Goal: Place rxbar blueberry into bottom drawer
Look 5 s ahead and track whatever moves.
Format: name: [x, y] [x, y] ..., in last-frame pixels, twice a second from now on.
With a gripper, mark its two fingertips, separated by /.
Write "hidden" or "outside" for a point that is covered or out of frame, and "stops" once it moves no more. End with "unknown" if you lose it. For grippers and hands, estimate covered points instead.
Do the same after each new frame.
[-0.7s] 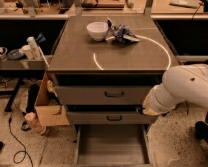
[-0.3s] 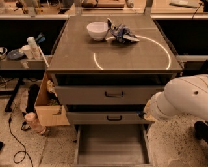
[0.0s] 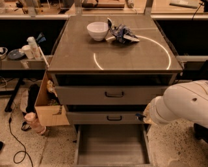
dark blue rxbar: [142, 118] [138, 124] [135, 128] [134, 130] [132, 134] [131, 140] [129, 143] [127, 145] [125, 144] [123, 143] [123, 142]
robot gripper: [143, 114]/[144, 120] [139, 119]/[139, 125] [136, 123]/[137, 128] [135, 125]/[136, 130] [133, 129]/[134, 134] [131, 135]/[132, 139] [128, 138]/[129, 142] [126, 140]/[127, 144] [123, 139]/[124, 143] [121, 138]/[122, 142] [121, 138]/[122, 142]

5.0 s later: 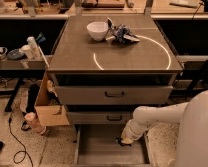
dark blue rxbar: [123, 142] [124, 143] [125, 146] [125, 149] [125, 152] [126, 153] stops
robot gripper: [121, 138]/[122, 142] [122, 138]/[123, 142] [123, 141]/[123, 145] [123, 145]/[124, 148] [124, 147]/[124, 150] [124, 148]/[124, 152] stops

